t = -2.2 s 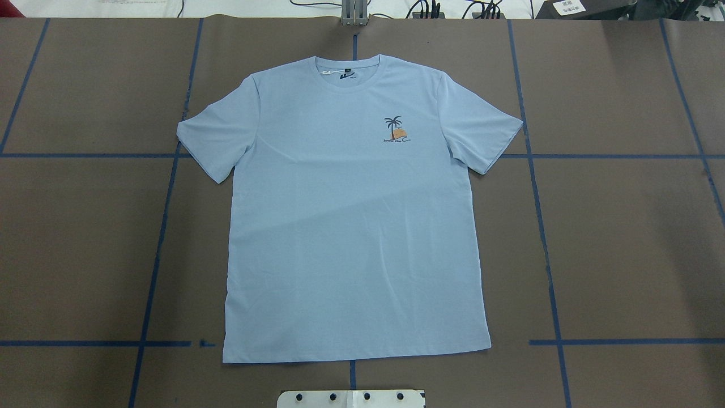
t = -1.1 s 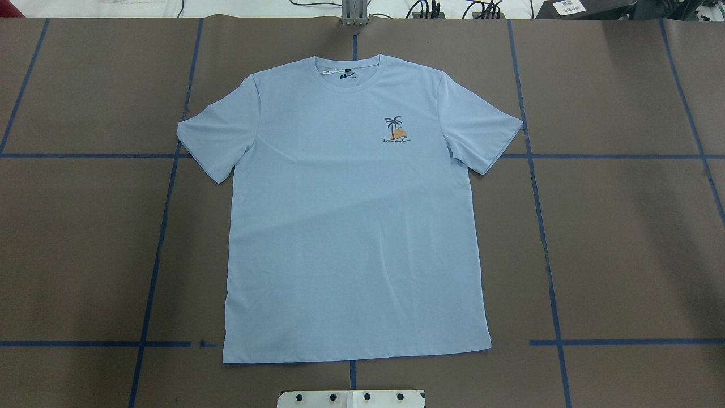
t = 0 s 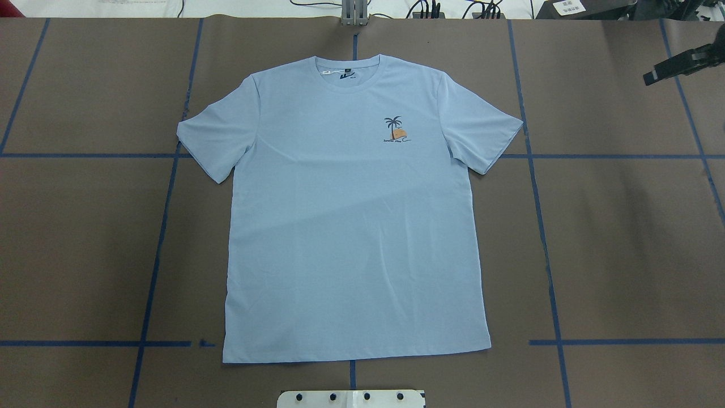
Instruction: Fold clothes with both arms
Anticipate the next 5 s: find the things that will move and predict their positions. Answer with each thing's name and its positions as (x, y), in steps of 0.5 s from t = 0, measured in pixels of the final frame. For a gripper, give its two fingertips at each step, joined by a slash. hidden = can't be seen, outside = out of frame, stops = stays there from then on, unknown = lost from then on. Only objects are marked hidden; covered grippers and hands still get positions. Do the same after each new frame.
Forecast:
robot's left gripper: outside outside outside outside outside outside outside outside outside outside outside/(12, 74)
robot's right gripper: (646, 80)/(682, 71) (544, 101)/(570, 98) (515, 117)/(537, 114) (511, 122)/(532, 119) (514, 124)/(525, 122) (509, 116)/(509, 116) (473, 105)/(473, 105) (419, 111)/(419, 111) (399, 123)/(405, 123) (388, 98)/(422, 98) (477, 49)/(520, 43)

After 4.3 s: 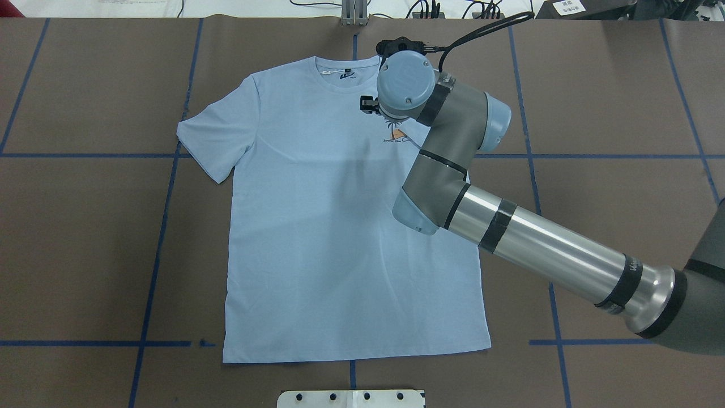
robot's left gripper: outside outside (51, 67)/(86, 73) (148, 95)/(172, 95) (171, 115)/(191, 115) (175, 122)/(192, 123) (177, 124)/(190, 124) (183, 123)/(186, 123) (200, 114)/(200, 114) (255, 125)/(256, 125) (280, 121)/(280, 121)
robot's right gripper: (384, 110)/(409, 111) (435, 65)/(478, 61) (576, 28)/(616, 19) (642, 33)/(680, 22) (647, 38)/(686, 27) stops

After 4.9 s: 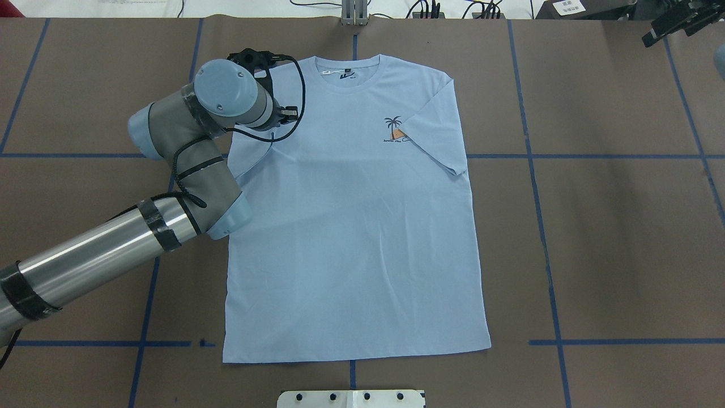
robot's left gripper: (277, 122)/(277, 122) (283, 120)/(285, 120) (265, 123)/(292, 123) (241, 142)/(281, 143) (234, 210)/(274, 208) (210, 298)/(252, 294) (218, 359)/(244, 354) (224, 364)/(241, 361) (227, 364)/(242, 360) (227, 363)/(242, 360) (231, 357)/(237, 356)
robot's right gripper: (647, 42)/(685, 32) (644, 45)/(682, 34) (593, 65)/(634, 58) (496, 142)/(541, 144) (453, 255)/(497, 265) (465, 317)/(505, 327) stops

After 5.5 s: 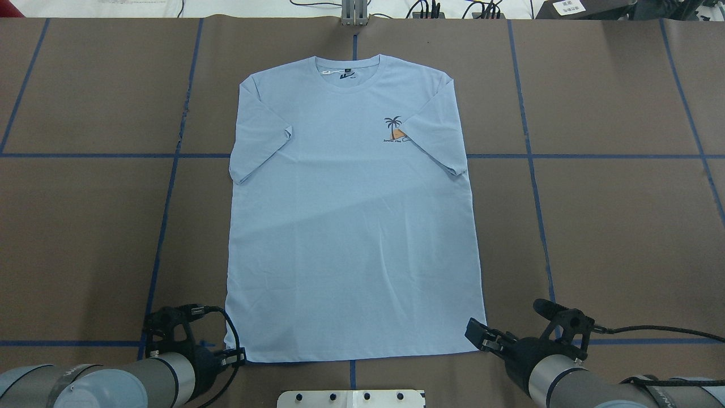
light blue T-shirt: (353, 214) (353, 214) (353, 214) (353, 214) (353, 214) (353, 214) (353, 218) (352, 251) (350, 222) (348, 192) (348, 182)
robot's left gripper: (236, 352)/(236, 352) (238, 349)/(238, 349) (238, 349)/(239, 349) (239, 349)/(240, 349) (240, 348)/(240, 348) (241, 346)/(241, 346) (220, 360)/(220, 360) (188, 332)/(188, 332) (194, 222)/(195, 222) (199, 158)/(199, 157) (223, 131)/(223, 131)
robot's right gripper: (471, 323)/(505, 336) (469, 338)/(501, 352) (471, 342)/(502, 354) (471, 342)/(498, 353) (484, 342)/(485, 343) (483, 335)/(484, 335) (507, 338)/(508, 339) (525, 324)/(526, 324) (504, 239)/(505, 239) (494, 161)/(495, 161) (463, 120)/(464, 121)

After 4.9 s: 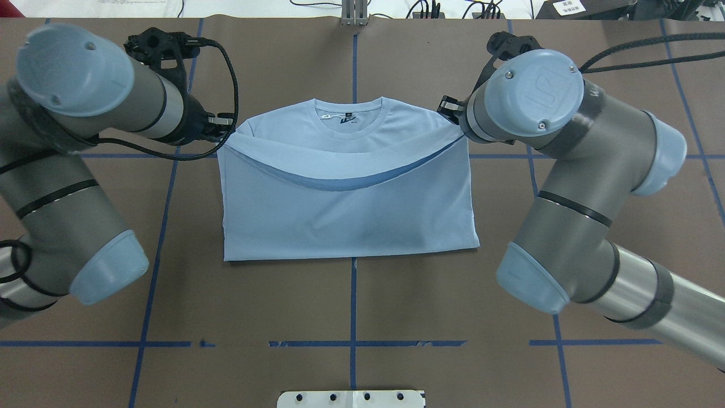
robot's left gripper: (217, 135)/(217, 135) (238, 123)/(238, 123) (239, 121)/(239, 121) (235, 116)/(236, 116) (229, 115)/(244, 115) (212, 149)/(252, 151) (217, 213)/(256, 212) (226, 232)/(249, 231) (222, 234)/(243, 233) (227, 241)/(242, 240) (233, 238)/(233, 238)
robot's right gripper: (467, 126)/(468, 127) (454, 115)/(454, 115) (457, 117)/(458, 117) (462, 114)/(463, 114) (455, 113)/(465, 116) (441, 109)/(481, 114) stops

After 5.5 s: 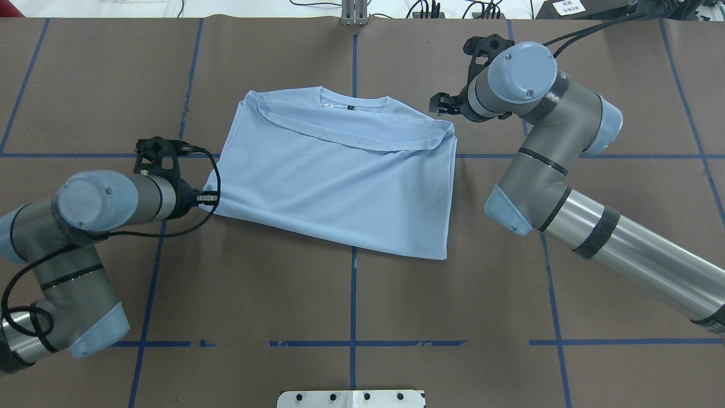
light blue T-shirt: (336, 171) (310, 156) (297, 147) (286, 139) stops
robot's left gripper: (206, 194)/(206, 194) (176, 118)/(176, 118) (175, 77)/(175, 77) (162, 67)/(181, 71) (154, 70)/(192, 79) stops
robot's right gripper: (441, 112)/(481, 116) (441, 111)/(481, 115) (442, 111)/(482, 115) (418, 112)/(458, 119) (376, 121)/(407, 129) (368, 135)/(388, 140) (369, 148)/(389, 152) (372, 152)/(390, 156) (375, 152)/(383, 153) (379, 152)/(380, 152) (370, 151)/(390, 155)

